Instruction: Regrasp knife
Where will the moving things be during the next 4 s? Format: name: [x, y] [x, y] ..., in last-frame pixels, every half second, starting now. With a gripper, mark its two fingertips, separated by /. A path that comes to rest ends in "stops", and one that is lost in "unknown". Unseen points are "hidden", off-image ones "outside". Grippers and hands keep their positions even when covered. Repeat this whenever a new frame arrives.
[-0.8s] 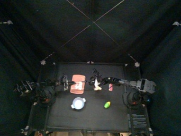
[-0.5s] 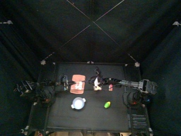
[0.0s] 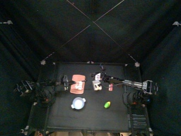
robot's right gripper: [90, 74]/[94, 73] [90, 74]/[95, 73] [90, 76]/[95, 74] [87, 76]/[91, 72] [86, 82]/[87, 77] [86, 83]/[86, 78] [85, 84]/[86, 79] [84, 84]/[85, 80] [85, 83]/[85, 81]

